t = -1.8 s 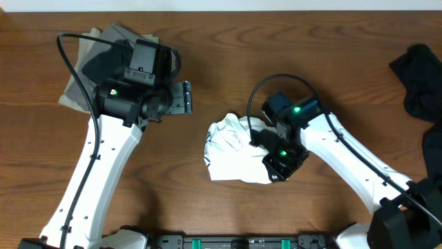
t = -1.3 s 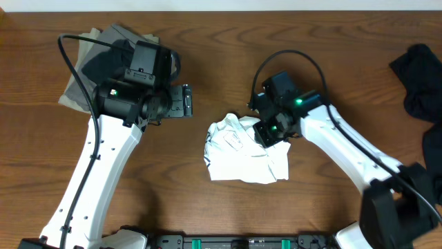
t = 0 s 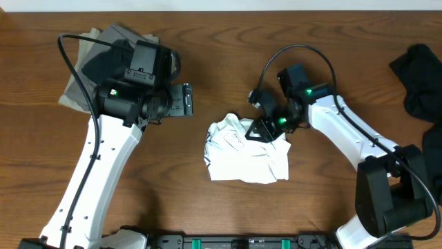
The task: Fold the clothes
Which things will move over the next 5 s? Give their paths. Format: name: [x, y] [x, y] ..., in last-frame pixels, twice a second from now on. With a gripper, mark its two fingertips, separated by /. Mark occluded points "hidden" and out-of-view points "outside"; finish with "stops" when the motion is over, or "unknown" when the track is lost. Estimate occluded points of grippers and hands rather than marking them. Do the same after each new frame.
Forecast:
white printed t-shirt: [246, 150] [246, 150] [246, 150] [246, 150] [246, 151] [253, 145] [258, 145] [258, 145] [259, 147] [269, 152] [277, 156]
robot's left gripper: [155, 99]/[187, 99] [155, 99]/[187, 99] [155, 100]/[187, 100] [155, 100]/[187, 99] [155, 100]/[187, 99] [155, 100]/[187, 99] [154, 104]/[186, 104] [167, 110]/[197, 110] [180, 114]/[208, 113] [181, 111]/[209, 110] [181, 110]/[209, 110]
robot's right gripper: [245, 137]/[252, 132] [242, 138]/[250, 133] [243, 141]/[243, 141] [259, 125]/[265, 122] [236, 147]/[237, 147] [281, 127]/[281, 127] [301, 146]/[304, 146] [270, 125]/[278, 122] [250, 136]/[251, 135] [278, 150]/[281, 148] [283, 127]/[295, 125]

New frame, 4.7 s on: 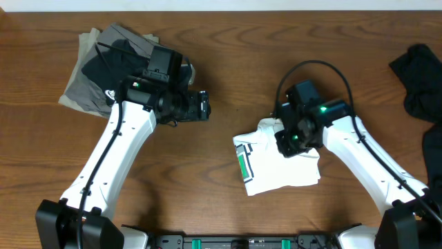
white printed t-shirt: [277, 156] [277, 156] [283, 155] [290, 153] [290, 153] [293, 155] [290, 152] [239, 93] [152, 56] [119, 72] [116, 75]
robot's left gripper: [181, 110]/[209, 110] [181, 111]/[209, 110] [199, 120]/[227, 121] [225, 127]/[252, 126] [240, 137]/[264, 134] [260, 145]/[281, 147] [283, 153]/[284, 153] [232, 86]/[233, 86] [107, 53]/[109, 52] [82, 100]/[102, 84] [73, 79]/[105, 70]
robot's right gripper: [279, 148]/[286, 146] [281, 125]/[289, 123] [308, 133]/[308, 133] [309, 124]/[316, 124] [300, 147]/[300, 147] [303, 153]/[303, 153] [306, 154]/[306, 154] [329, 104]/[331, 104] [329, 107]/[330, 107] [329, 108]/[331, 108] [324, 85]/[339, 87]

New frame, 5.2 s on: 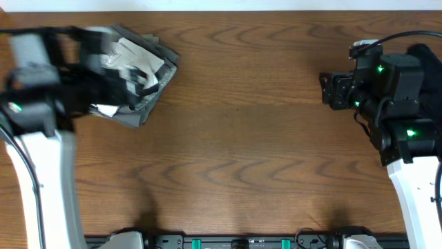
robot's left gripper: [114, 75]/[153, 82] [125, 77]/[169, 89] [123, 77]/[167, 89] [123, 77]/[167, 89] [123, 77]/[167, 89] [123, 77]/[167, 89] [123, 77]/[167, 89] [123, 78]/[167, 89] [108, 60]/[156, 68] [102, 111]/[147, 114] [104, 137]/[148, 139]
robot's right gripper: [320, 75]/[347, 73] [304, 85]/[339, 78] [298, 92]/[330, 83] [324, 130]/[370, 111] [319, 145]/[364, 131] [306, 146]/[342, 135] stops

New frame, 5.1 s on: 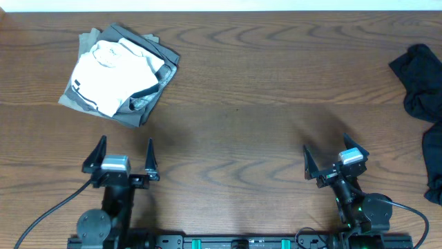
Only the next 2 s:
robot's left gripper: [106, 137]/[149, 139] [122, 143]/[159, 145] stops

